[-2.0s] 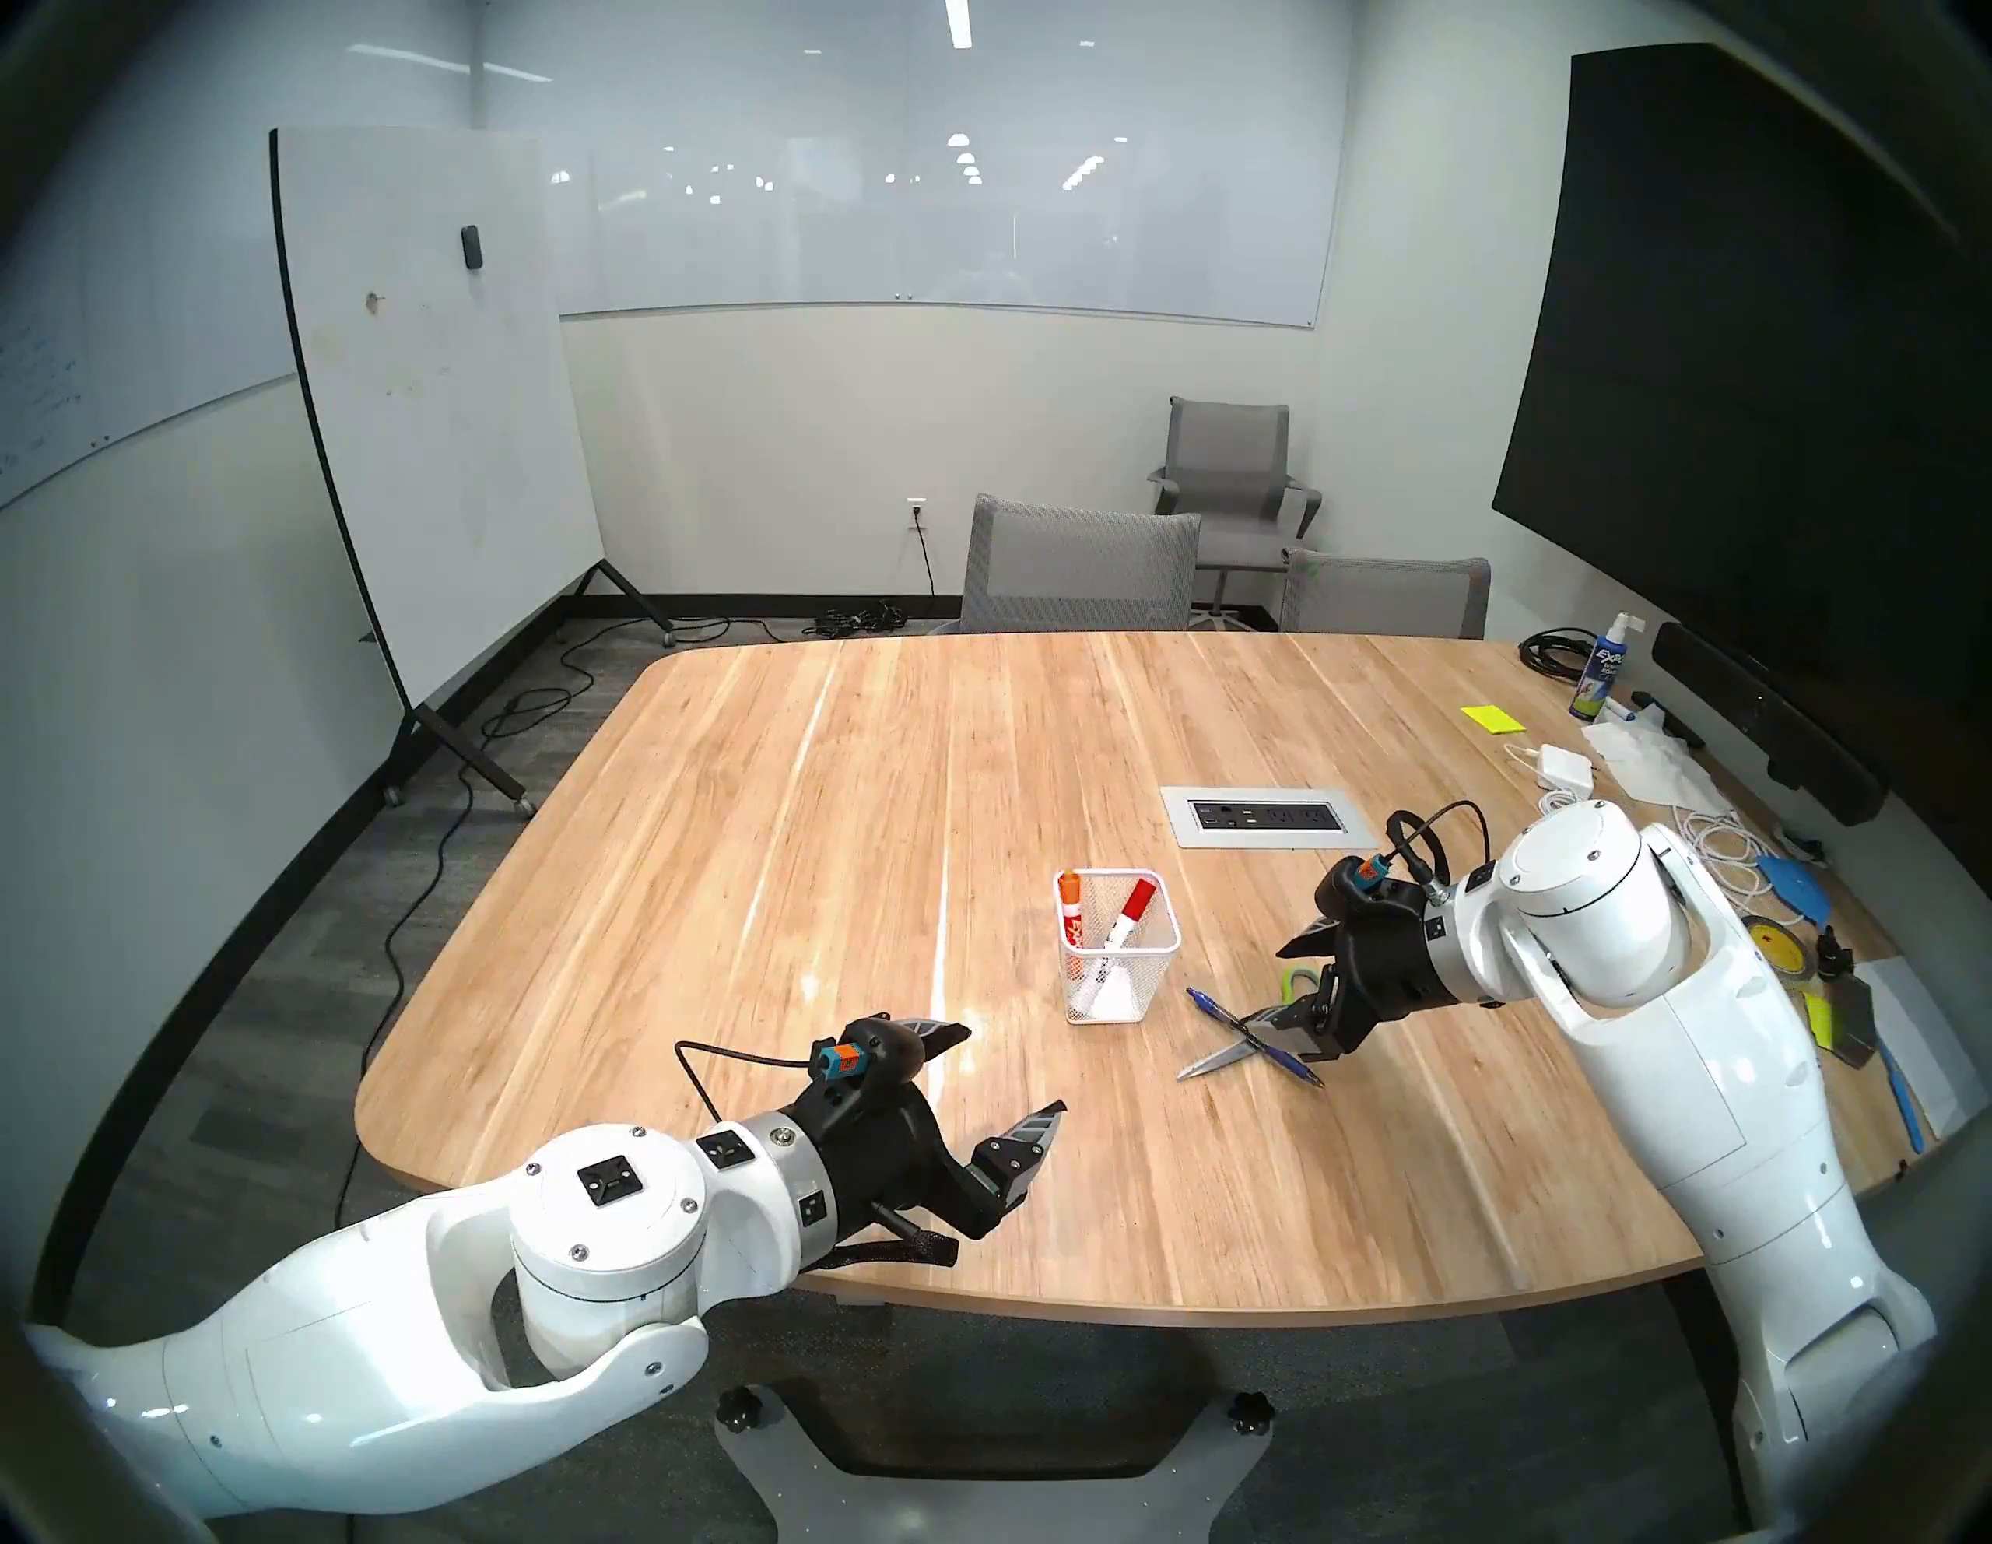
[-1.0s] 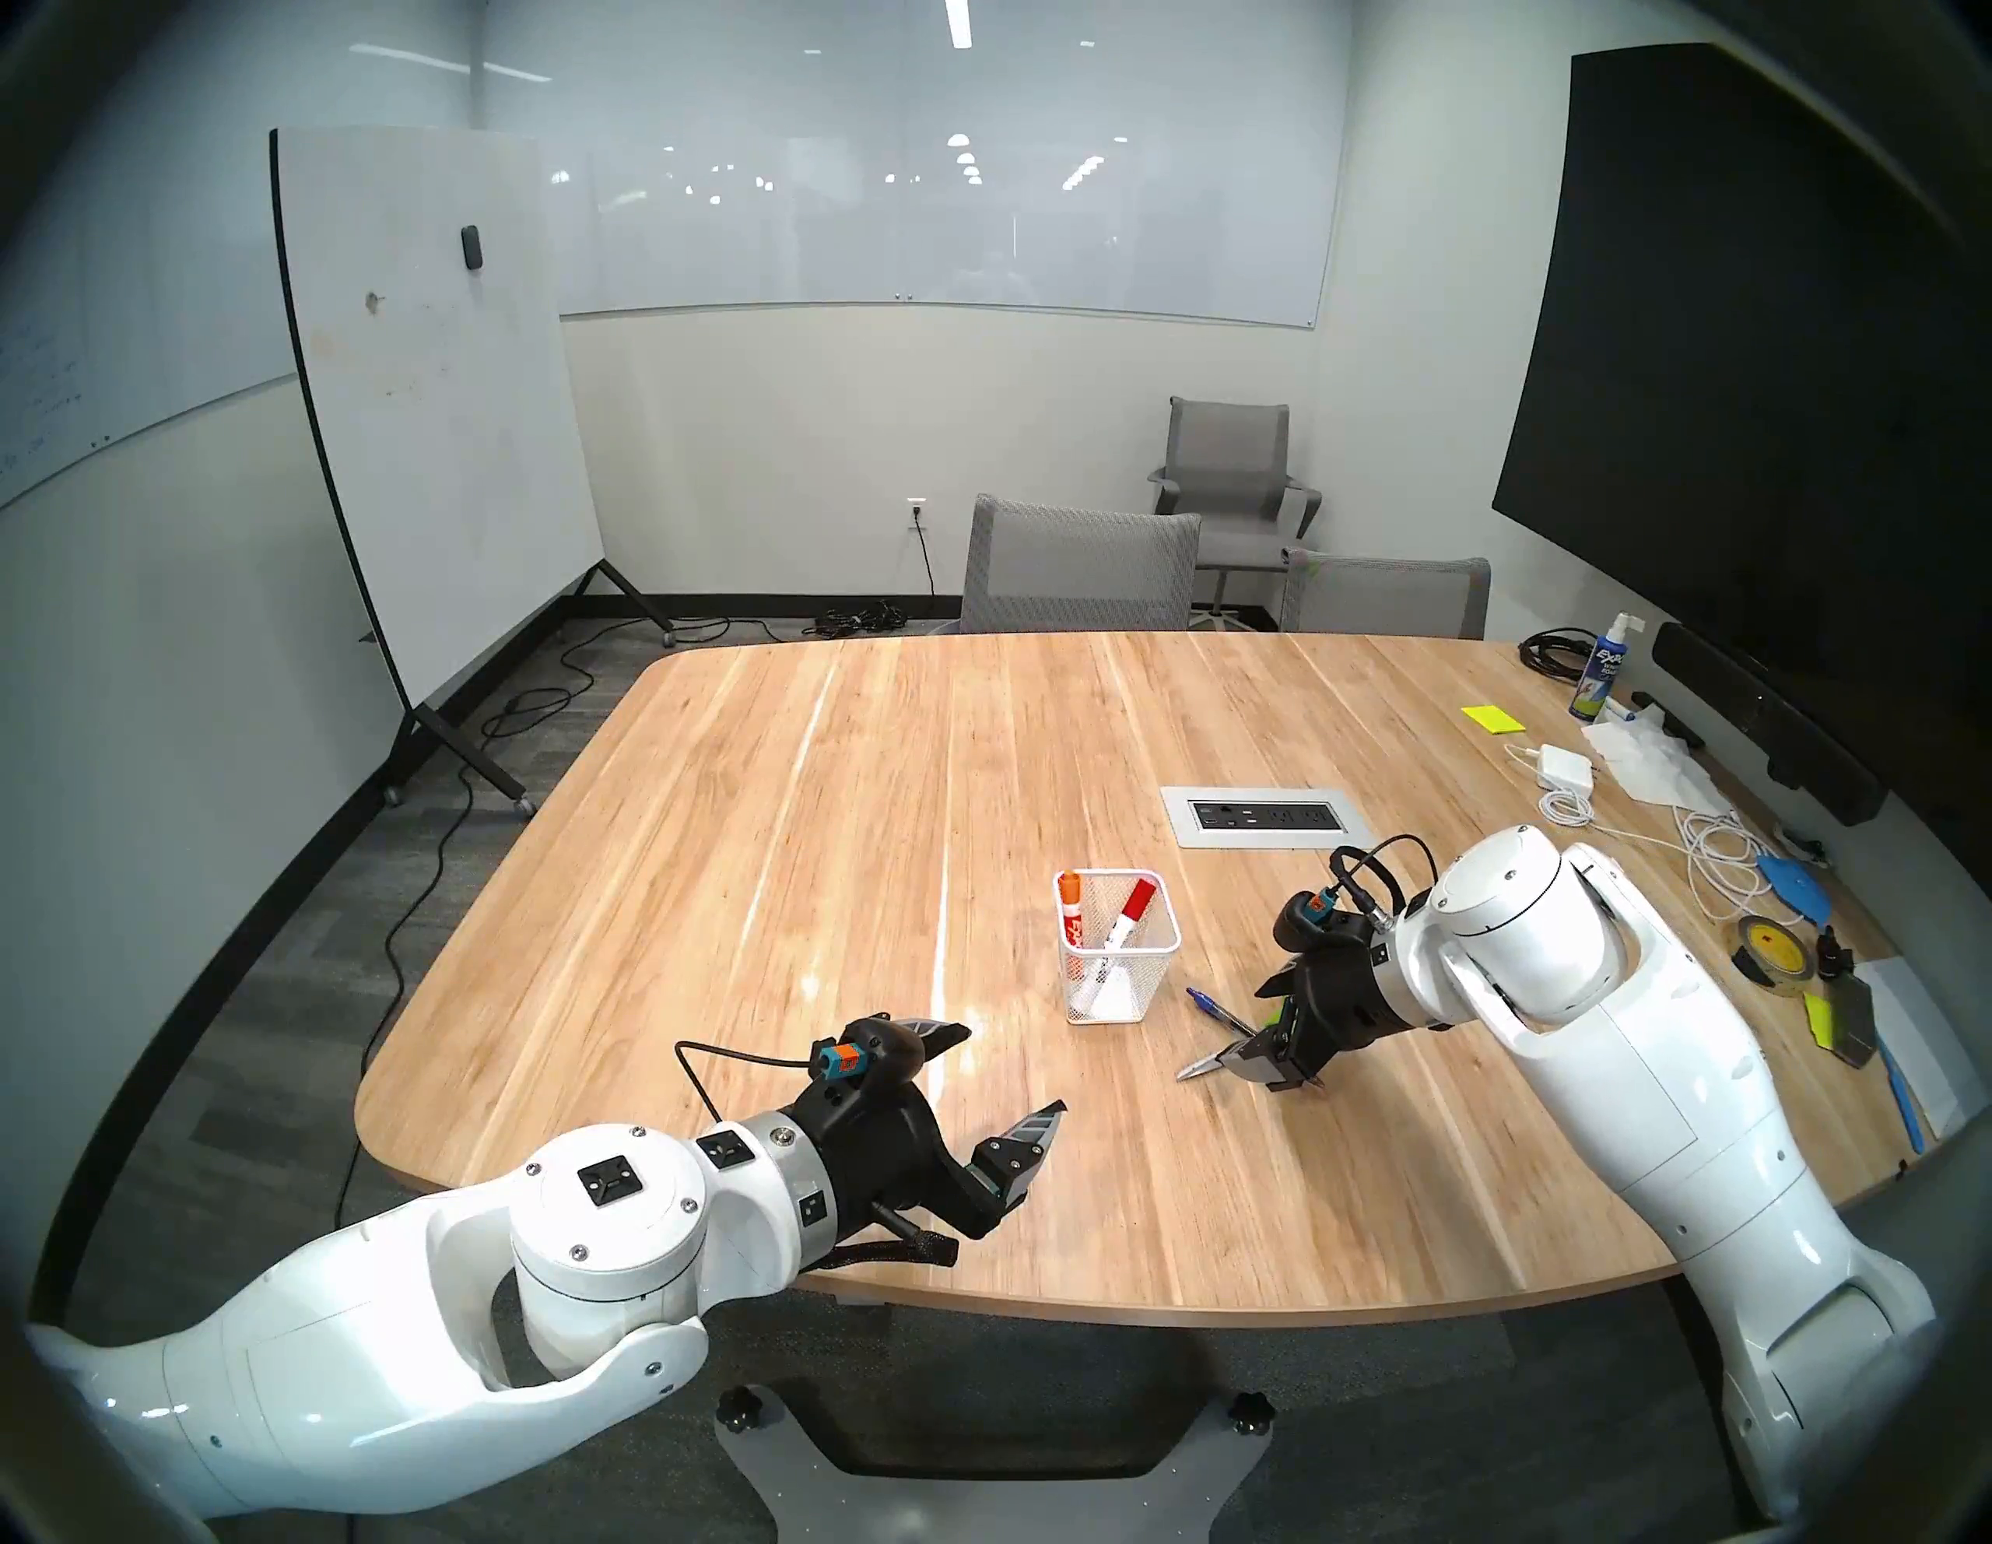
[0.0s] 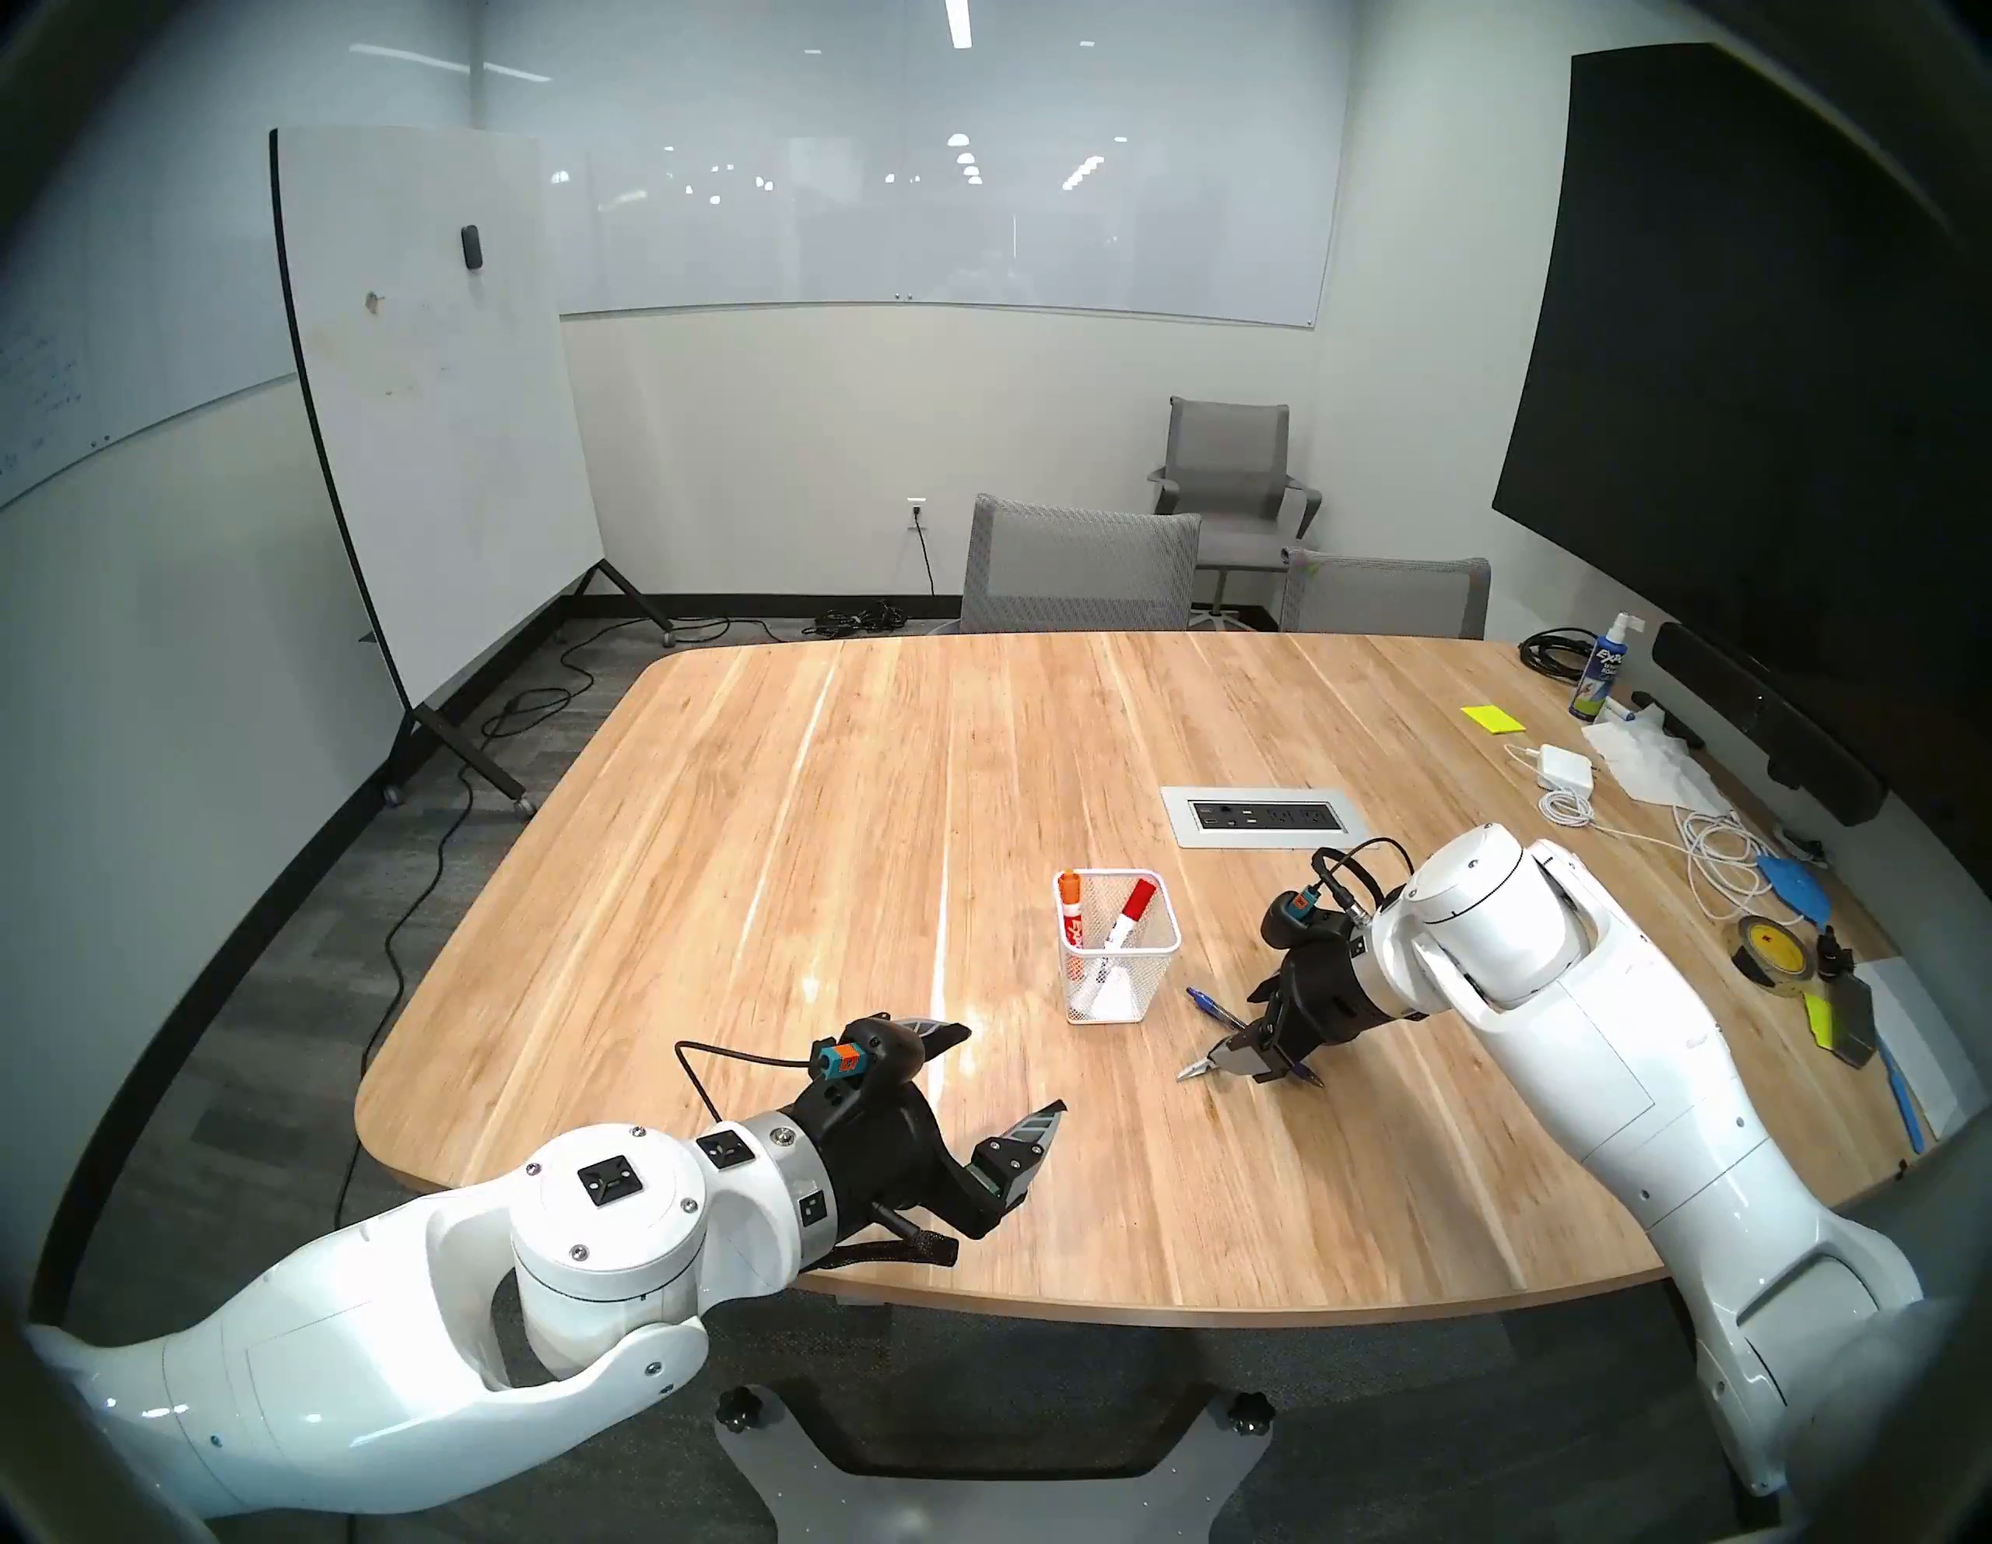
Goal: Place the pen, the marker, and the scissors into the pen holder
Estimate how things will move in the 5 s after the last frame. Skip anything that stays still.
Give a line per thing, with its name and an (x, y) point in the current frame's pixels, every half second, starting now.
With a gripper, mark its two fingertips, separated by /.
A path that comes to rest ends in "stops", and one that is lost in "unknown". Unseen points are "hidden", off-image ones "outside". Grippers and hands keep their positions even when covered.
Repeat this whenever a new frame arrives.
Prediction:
blue pen: (1251, 1037) (1251, 1037) (1252, 1037) (1256, 1029) (1265, 991) (1274, 954) (1272, 928) (1268, 937) (1257, 955) stops
robot's left gripper: (976, 1037)/(1061, 1107) (976, 1037)/(1061, 1107) (976, 1037)/(1061, 1107) (976, 1037)/(1061, 1107) (976, 1037)/(1061, 1107) (976, 1037)/(1061, 1107) (976, 1037)/(1061, 1106) (976, 1036)/(1061, 1106) (981, 1037)/(1066, 1108) (1009, 1022)/(1091, 1098) (1062, 1024)/(1065, 1027)
robot's right gripper: (1248, 999)/(1208, 1055) (1251, 997)/(1210, 1052) (1241, 1017)/(1226, 1038) (1237, 1020)/(1228, 1032) (1241, 986)/(1239, 989) (1255, 944)/(1253, 947) (1251, 911)/(1249, 913) (1249, 929)/(1247, 932) (1232, 953)/(1231, 957) stops

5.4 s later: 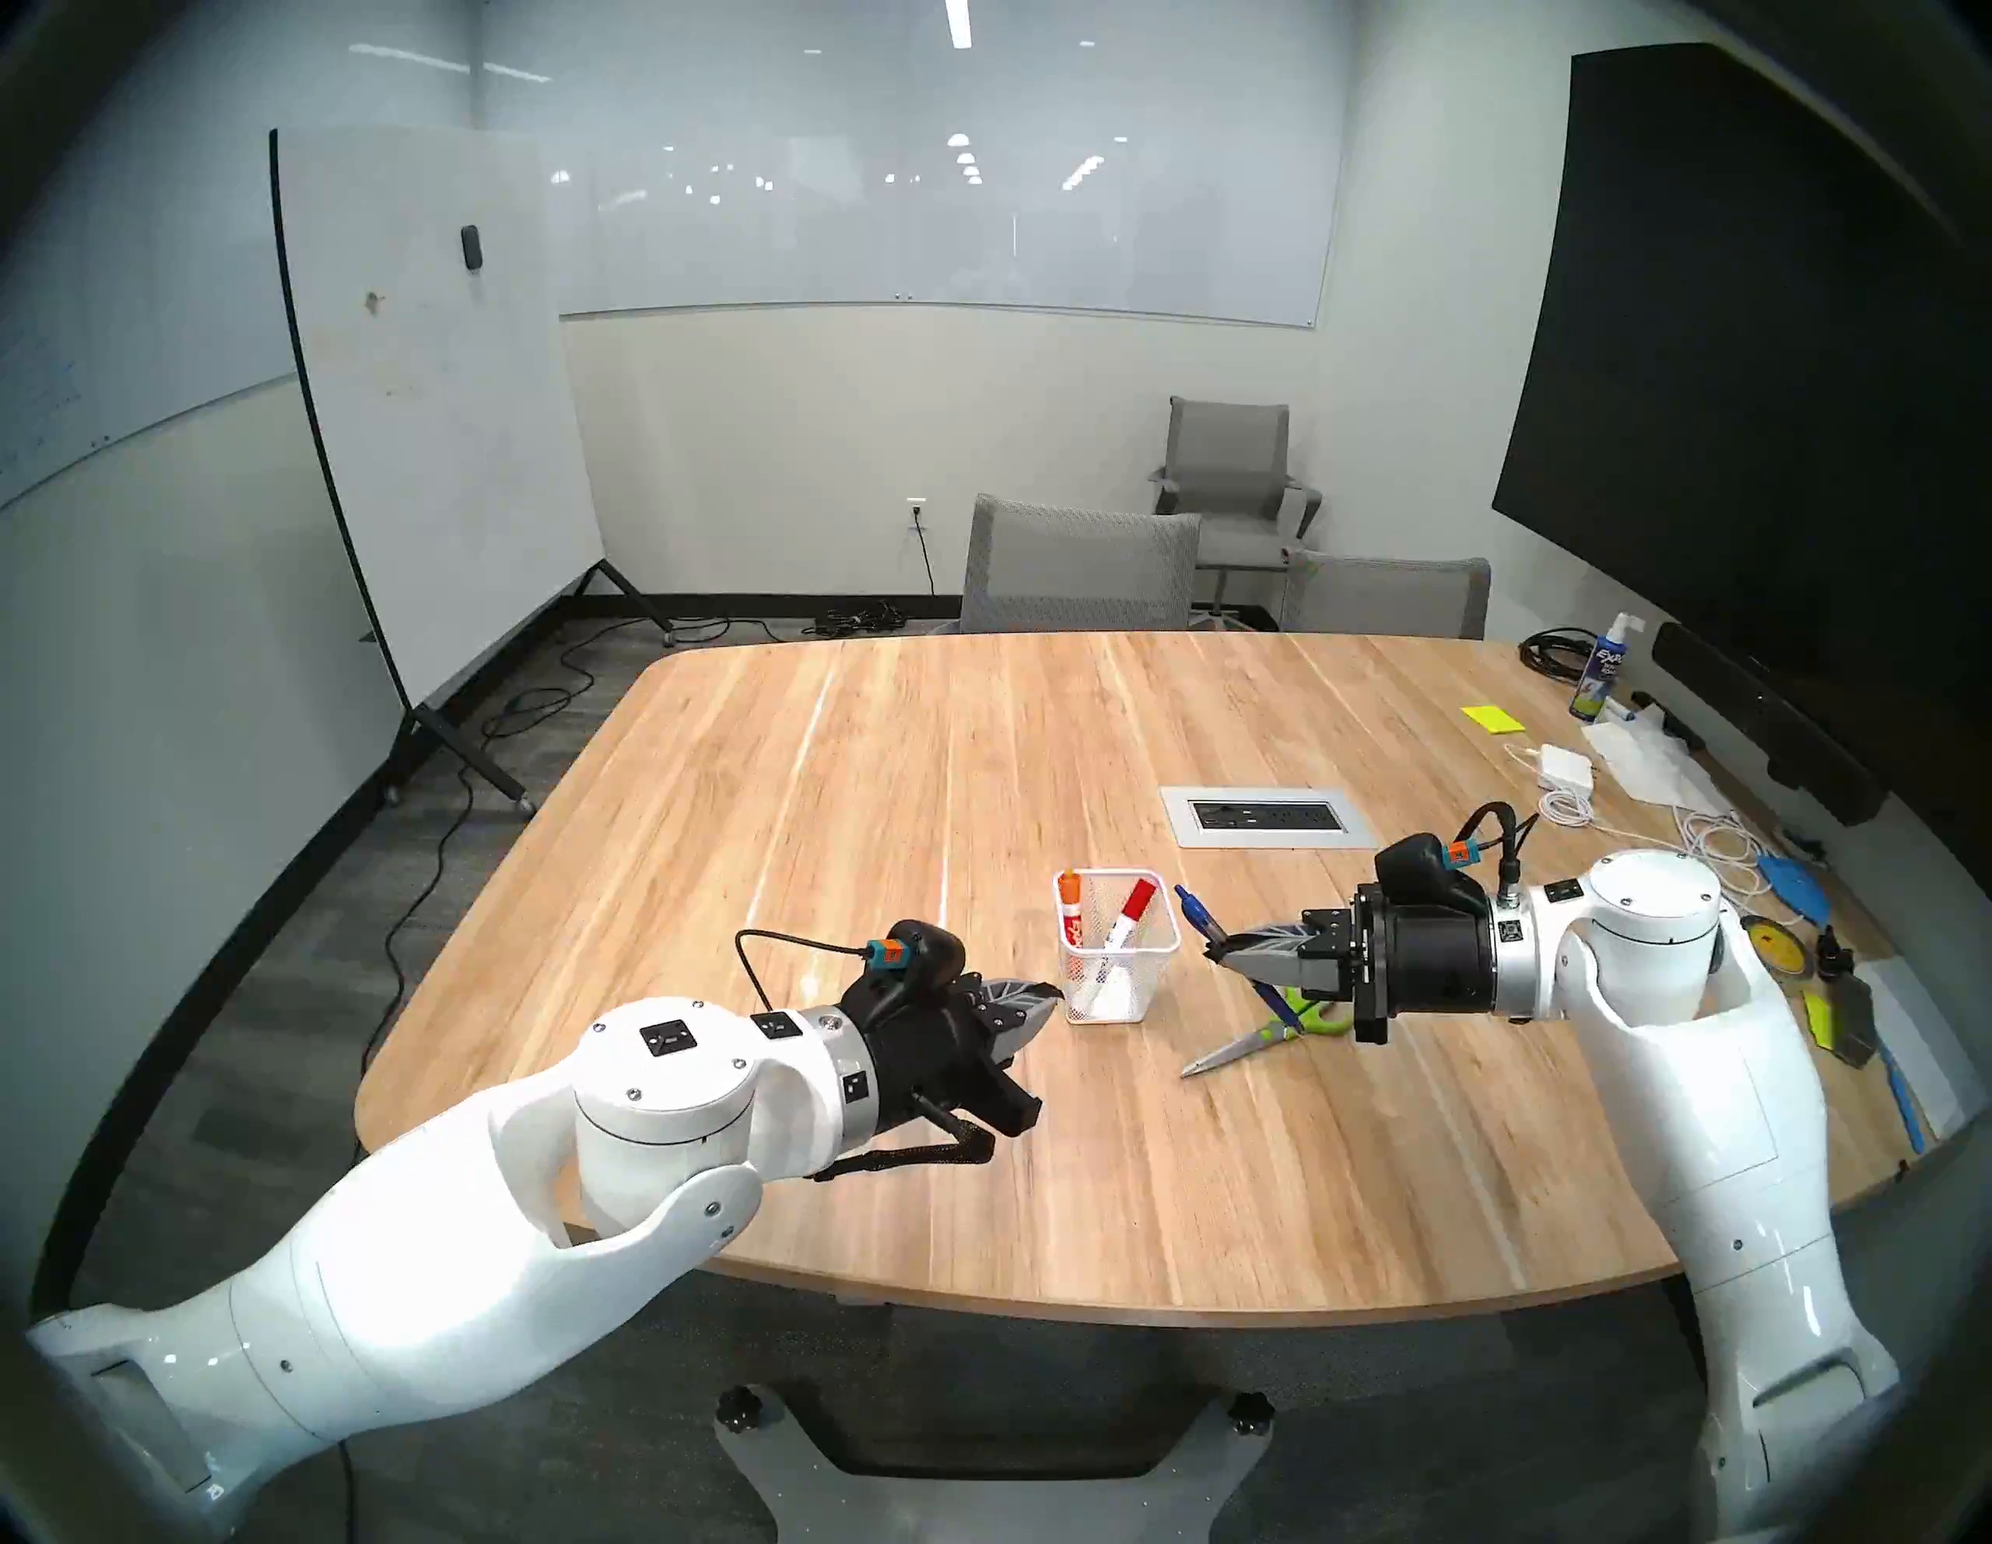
blue pen: (1239, 956) (1229, 961) (1220, 968) (1209, 970) (1198, 971) (1190, 974) (1182, 977) (1177, 975) stops
robot's left gripper: (1059, 994)/(1062, 997) (1074, 951)/(1077, 953) (1085, 924)/(1088, 926) (1102, 908)/(1105, 909) (1112, 898)/(1115, 900) (1126, 889)/(1129, 891) (1135, 883)/(1139, 884) (1141, 870)/(1144, 872) (1148, 862)/(1152, 864) (1153, 851)/(1157, 852) (1147, 839)/(1150, 841)
robot's right gripper: (1216, 952)/(1215, 955) (1208, 961)/(1207, 964) (1199, 963)/(1198, 966) (1188, 961)/(1188, 964) (1178, 964)/(1177, 967) (1169, 963)/(1169, 966) (1161, 967)/(1160, 969) stops

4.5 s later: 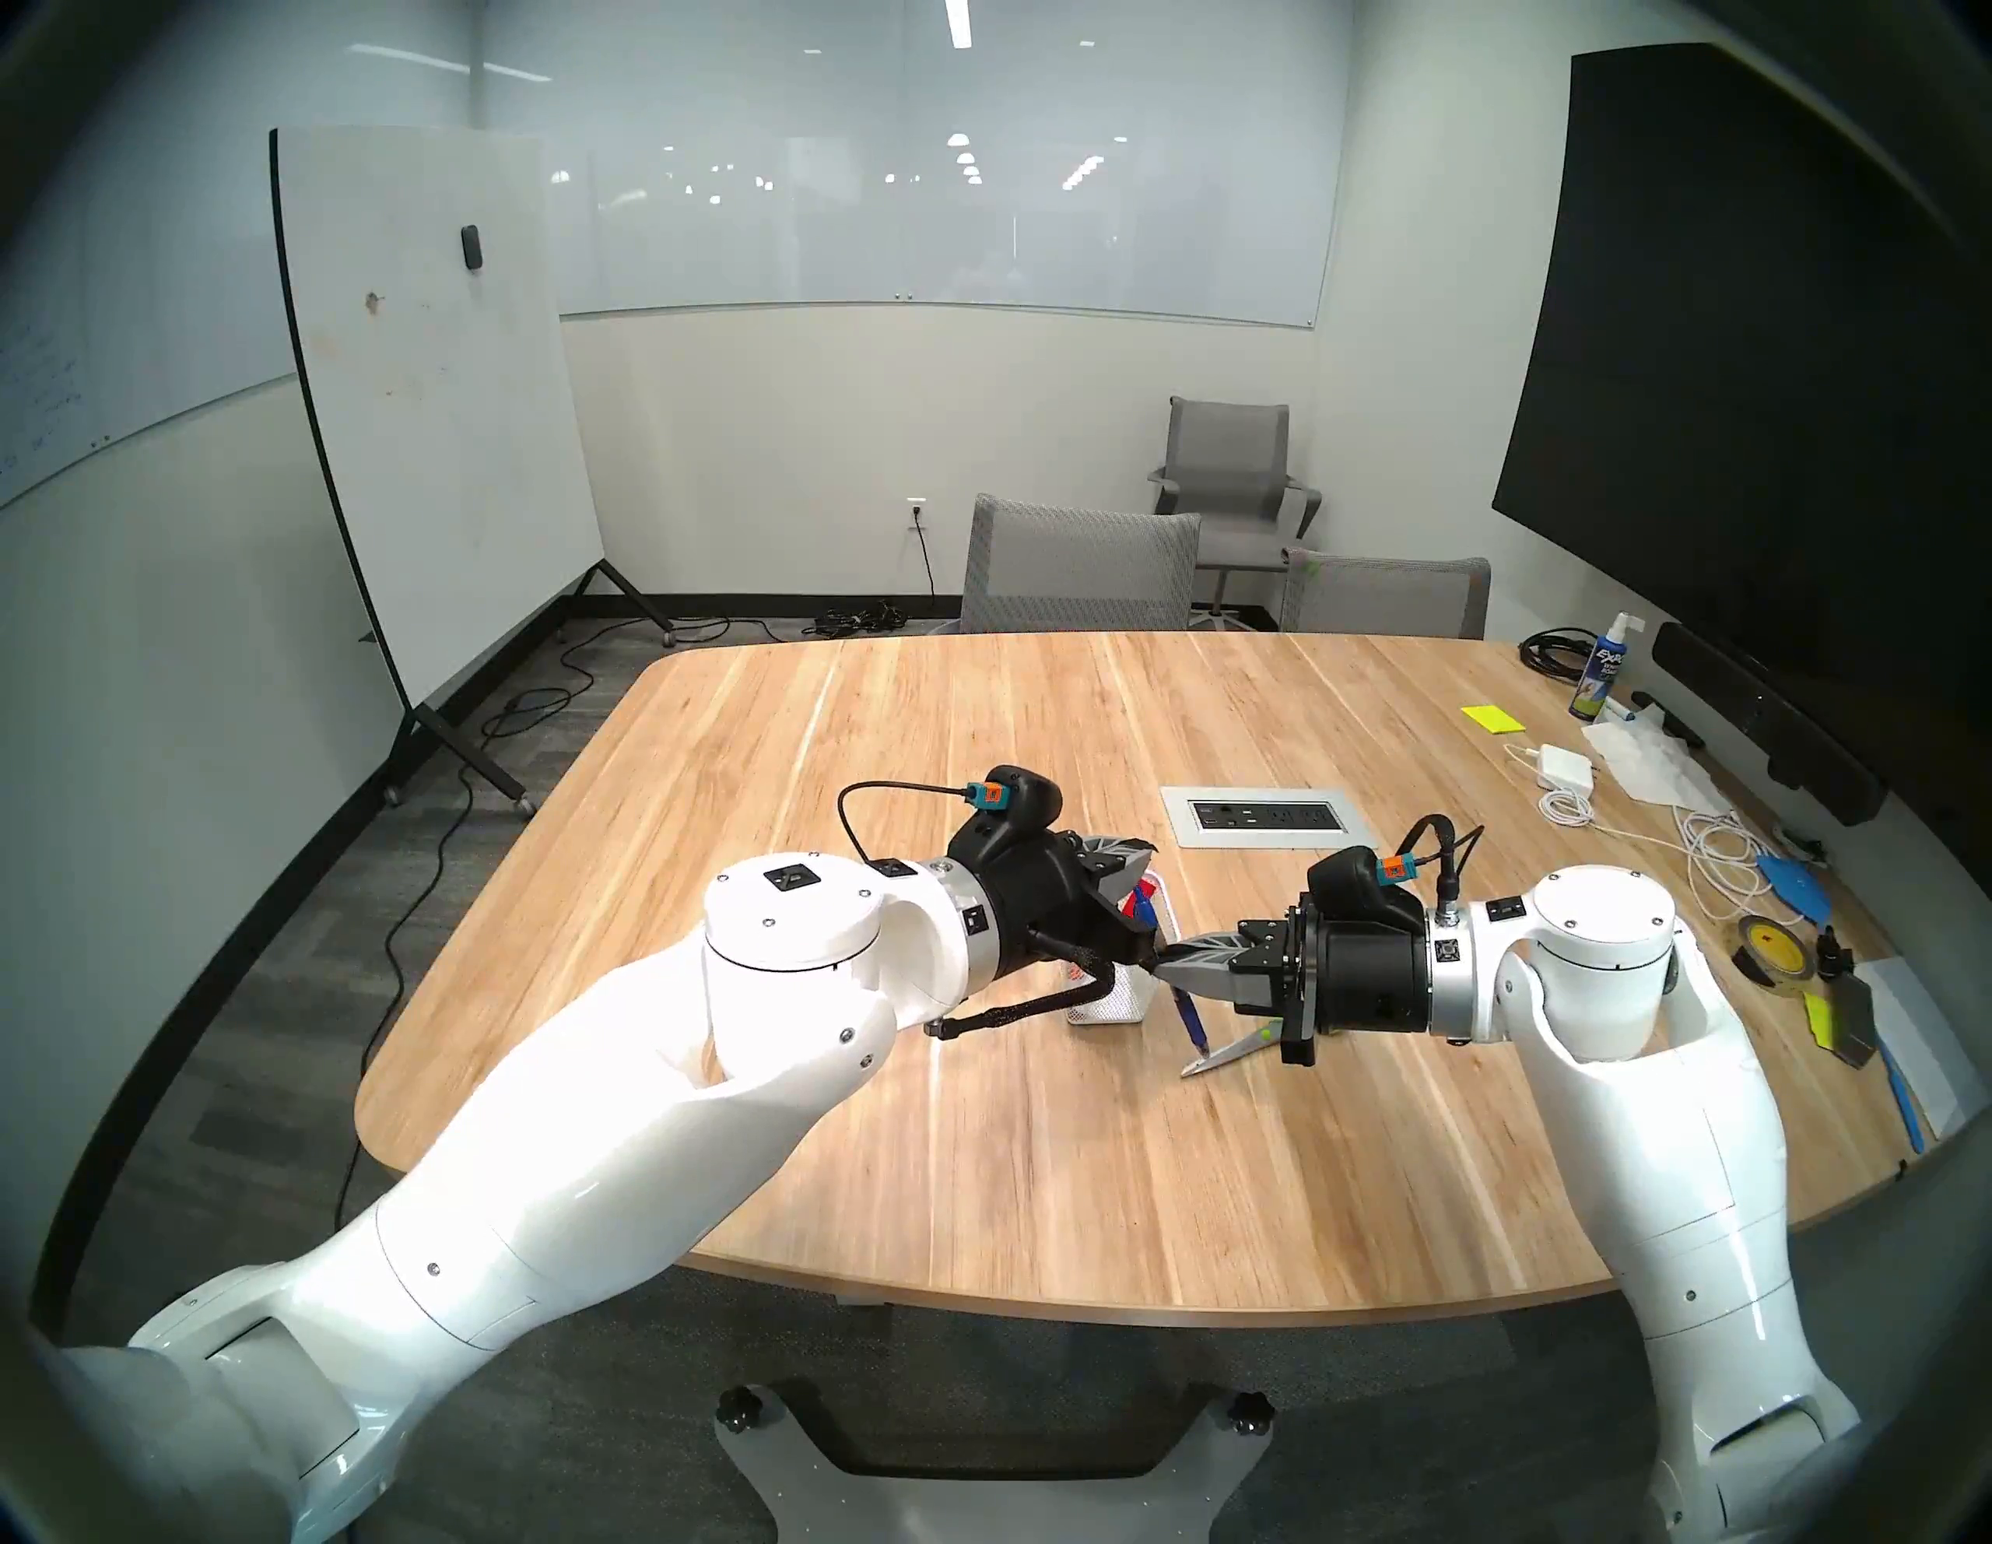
blue pen: (1173, 968) (1170, 965) (1191, 955) (1186, 952) (1173, 952) (1164, 952) (1152, 946) (1154, 938) (1170, 923) (1140, 901) (1113, 876)
robot's left gripper: (1153, 851)/(1157, 852) (1147, 839)/(1150, 841) (1107, 856)/(1110, 858) (1133, 867)/(1136, 868) (1149, 861)/(1153, 862) (1158, 848)/(1162, 849) (1176, 834)/(1180, 836) (1152, 830)/(1155, 831) (1098, 858)/(1101, 859) (1066, 956)/(1069, 959) (1005, 941)/(1095, 998)
robot's right gripper: (1151, 962)/(1150, 964) (1152, 957)/(1151, 959) (1178, 945)/(1177, 948) (1167, 943)/(1166, 945) (1155, 945)/(1154, 947) (1148, 946)/(1147, 948) (1134, 942)/(1133, 944) (1138, 931)/(1137, 934) (1161, 910)/(1160, 913) (1116, 891)/(1115, 893) (1092, 861)/(1090, 863)

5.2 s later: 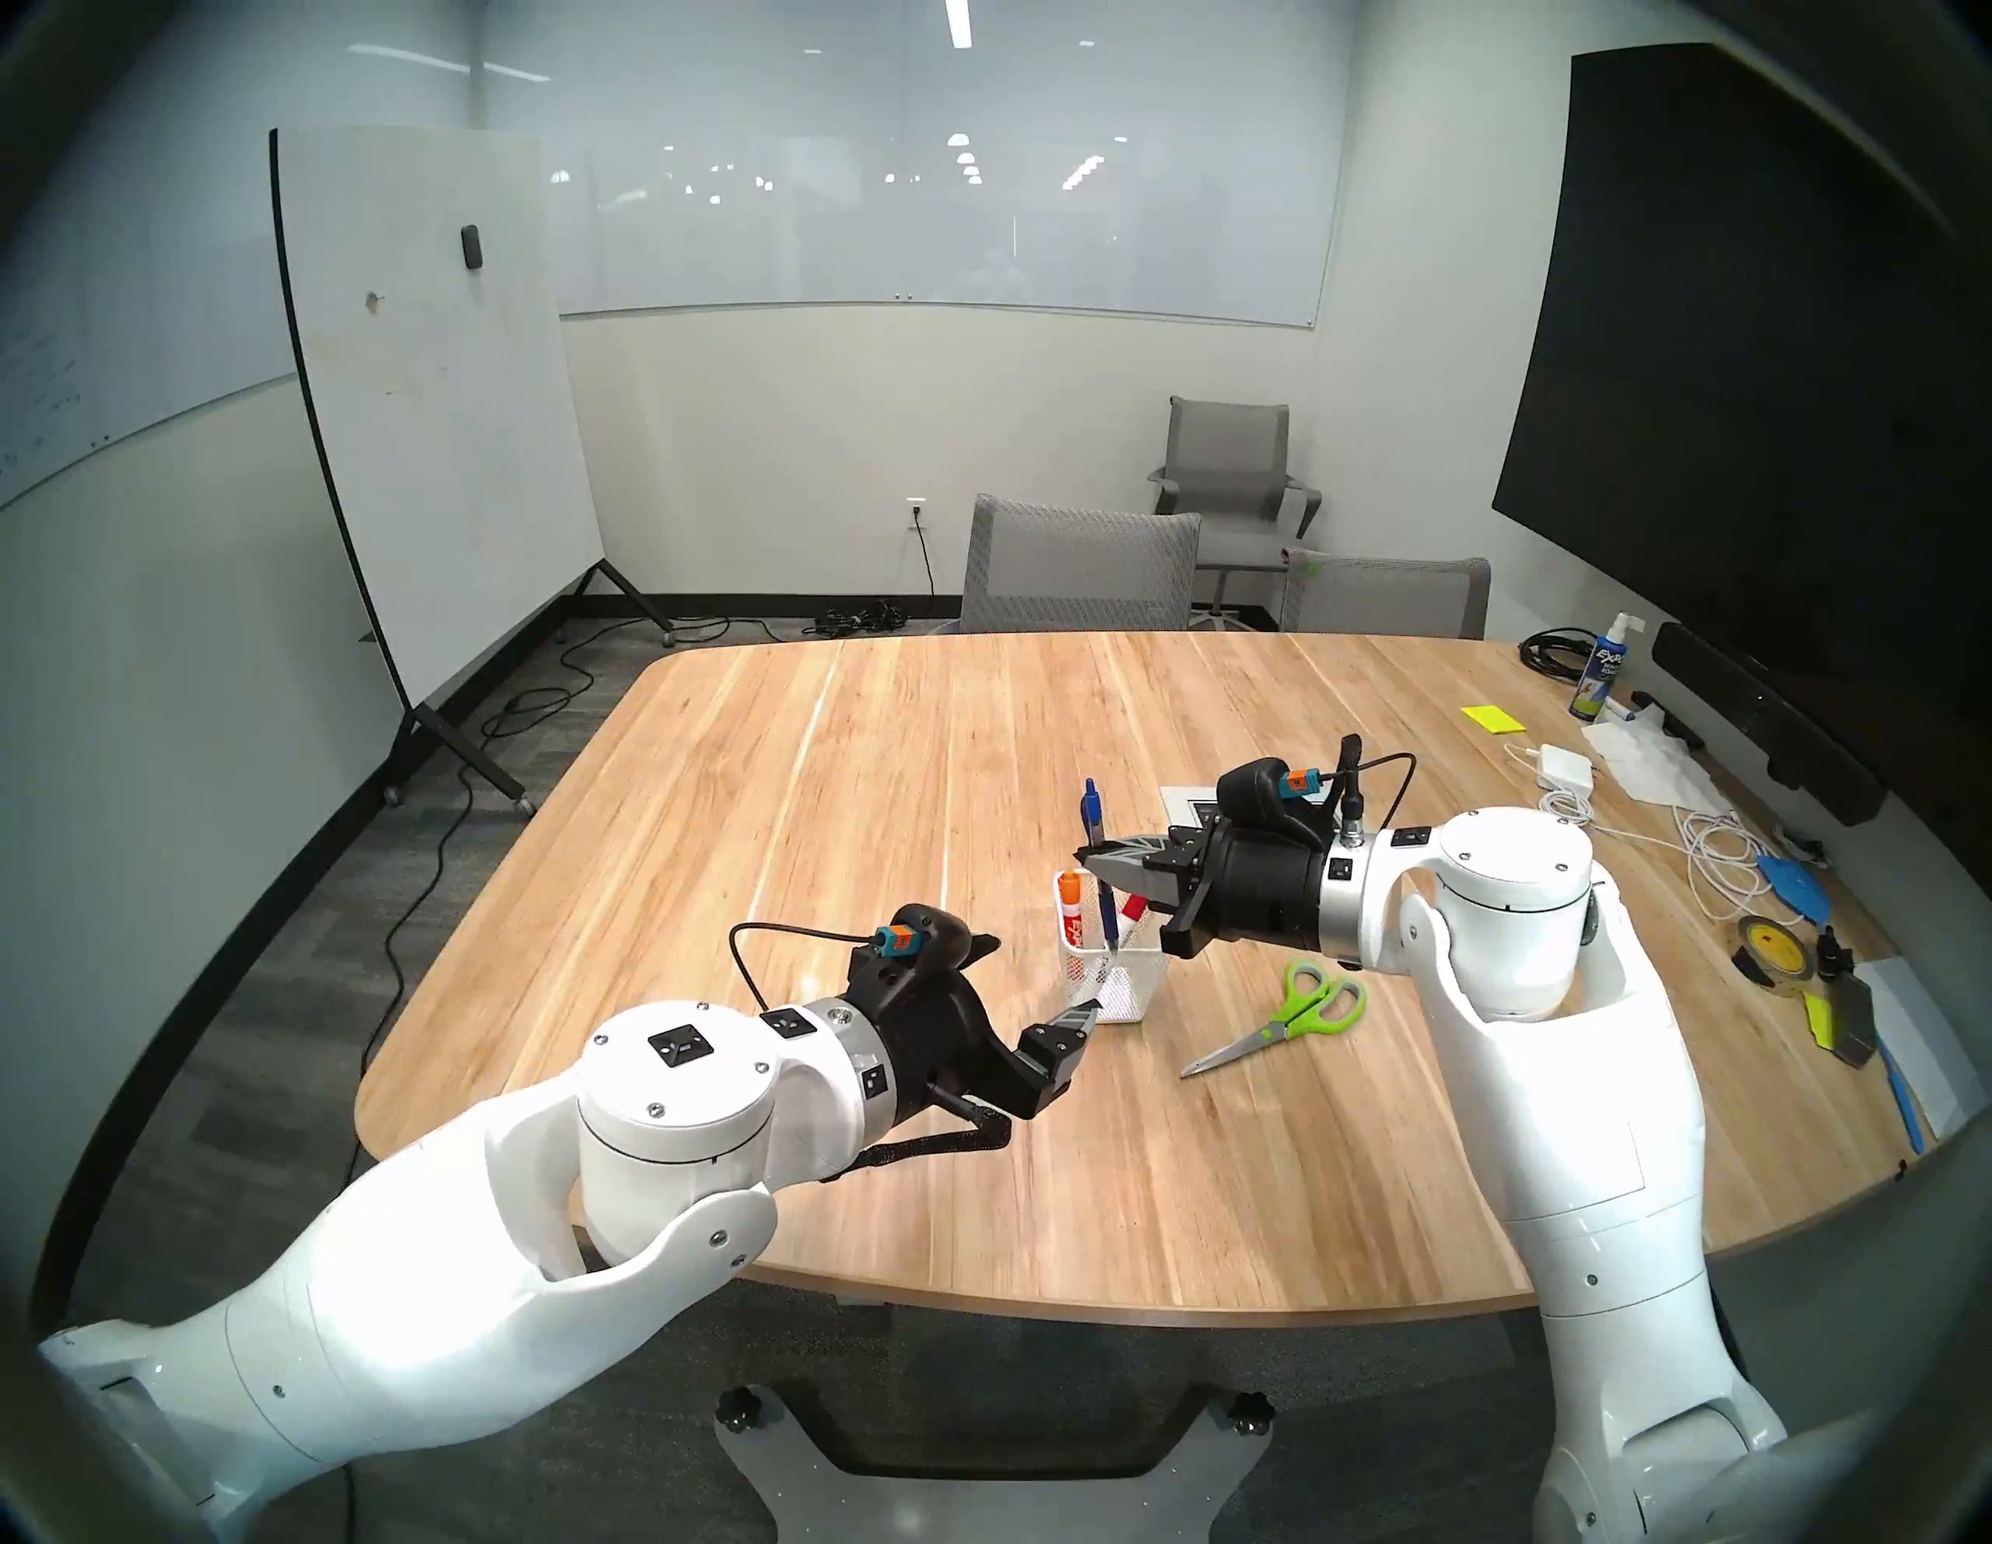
blue pen: (1102, 865) (1098, 849) (1092, 848) (1093, 868) (1097, 882) (1105, 896) (1103, 928) (1100, 949) stops
robot's right gripper: (1086, 851)/(1084, 853) (1088, 824)/(1086, 825) (1077, 836)/(1075, 837) (1080, 855)/(1078, 856) (1082, 864)/(1080, 866) (1091, 882)/(1089, 884) (1100, 880)/(1085, 893) (1125, 858)/(1071, 905) (1139, 842)/(1087, 889) (1207, 834)/(1158, 883) (1260, 892)/(1216, 946)

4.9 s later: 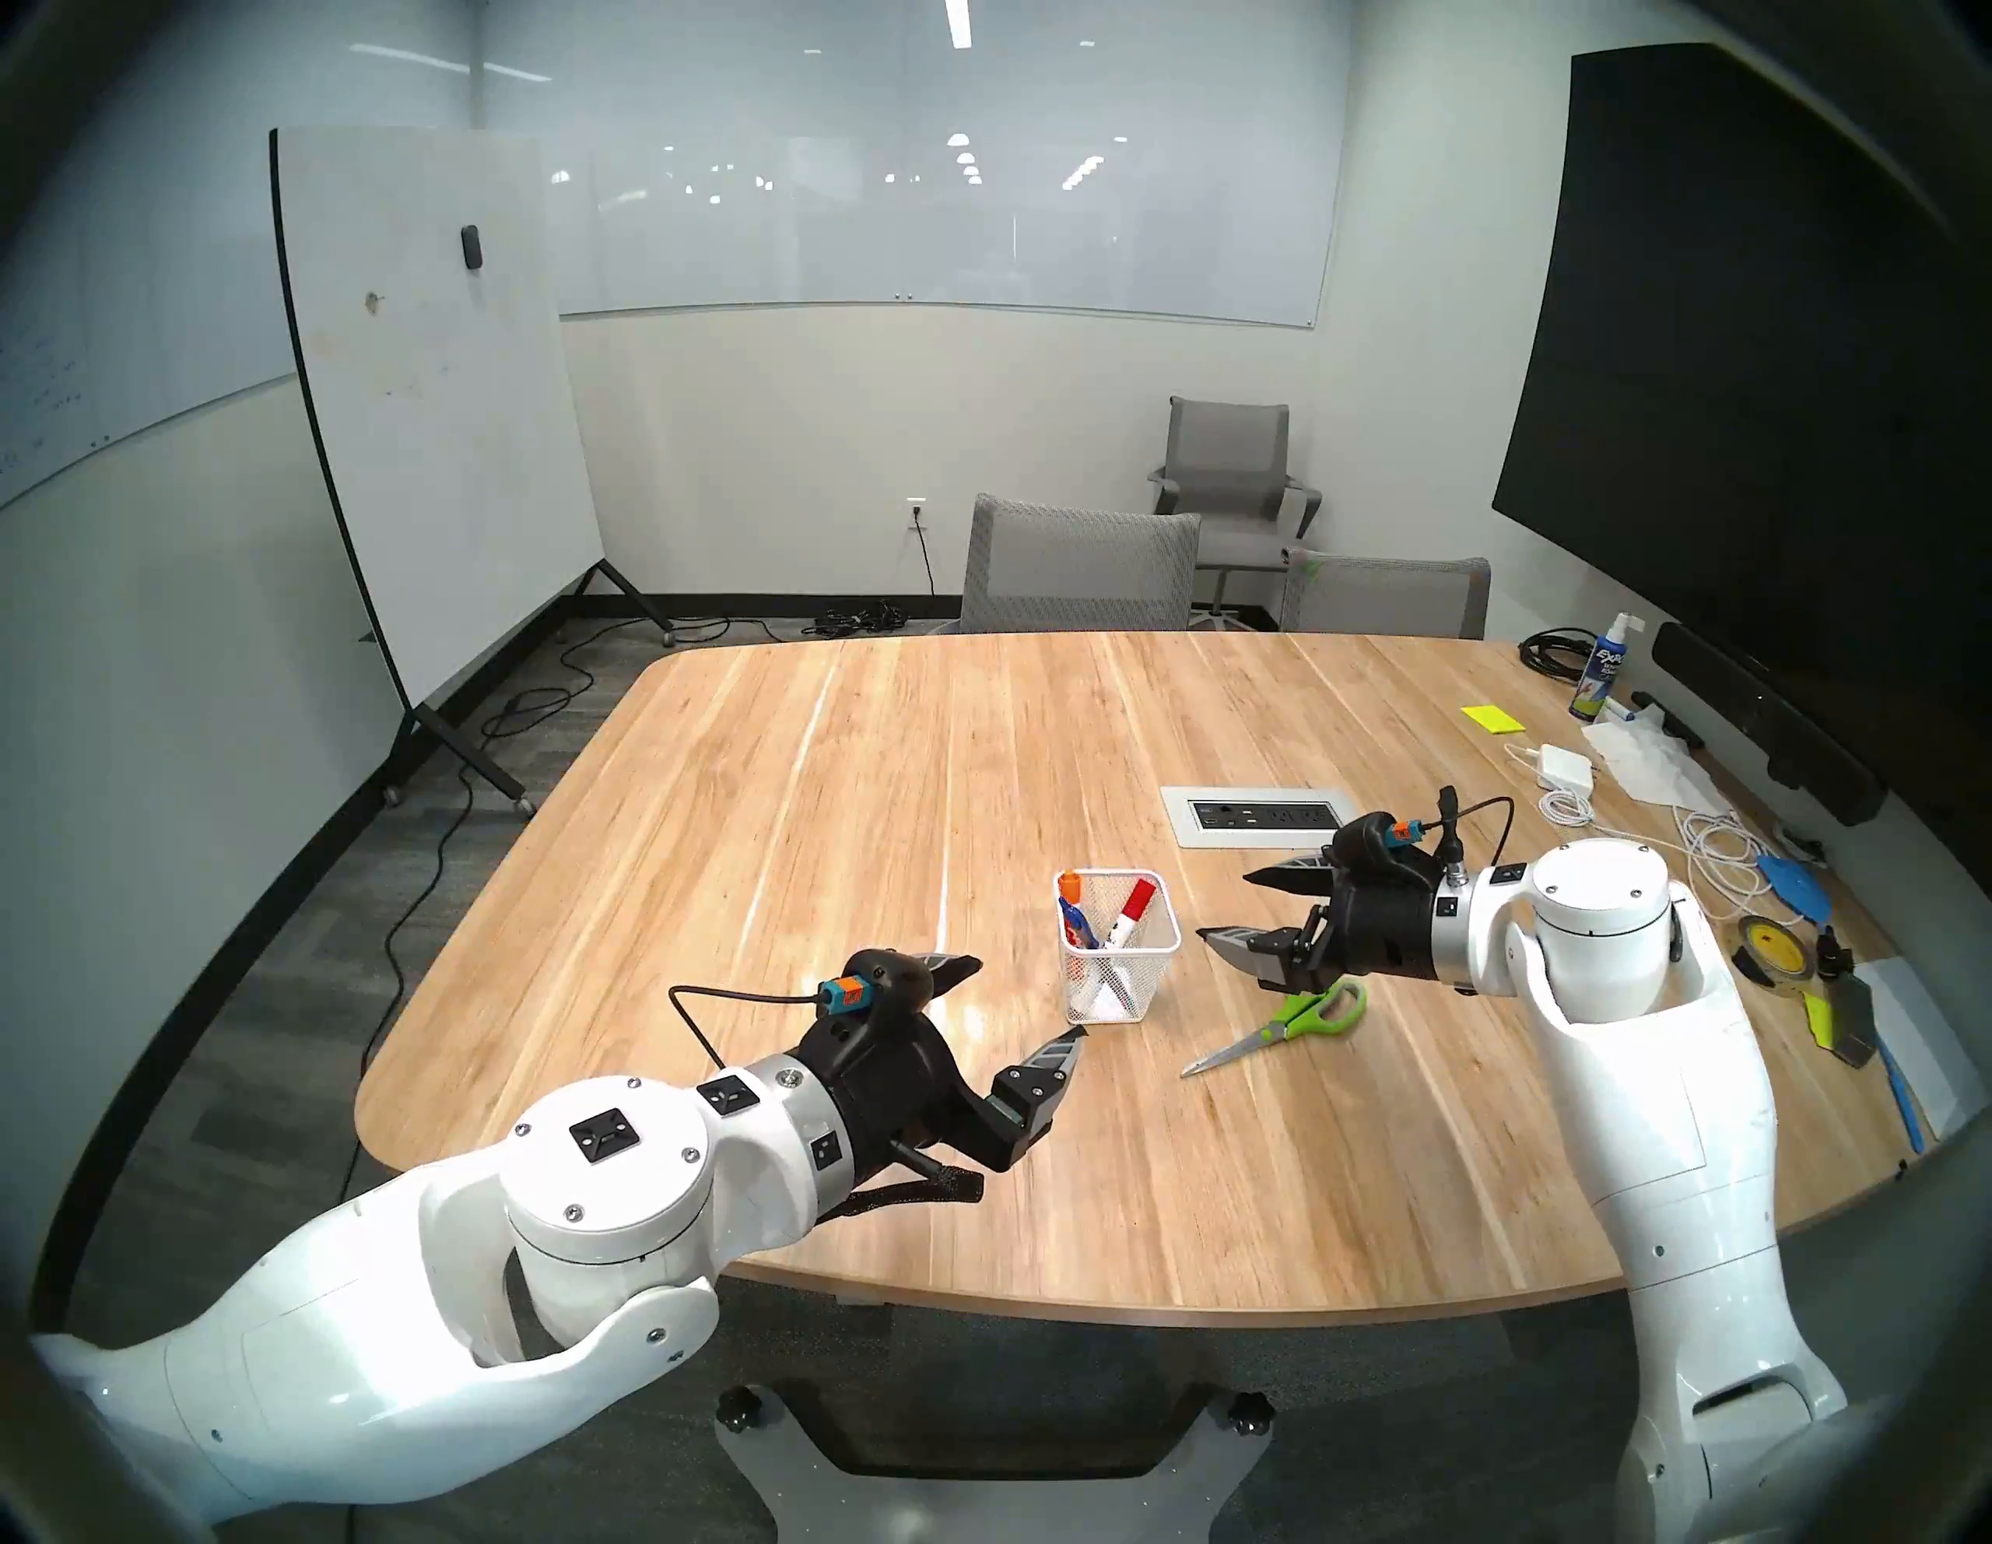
robot's right gripper: (1253, 884)/(1209, 938) (1272, 898)/(1230, 955) (1283, 908)/(1242, 966) (1294, 932)/(1255, 992) (1320, 932)/(1273, 983) (1373, 926)/(1309, 960) (1359, 964)/(1297, 997) (1371, 964)/(1309, 996) (1392, 964)/(1330, 995) (1409, 971)/(1348, 1002) (1407, 975)/(1347, 1008)

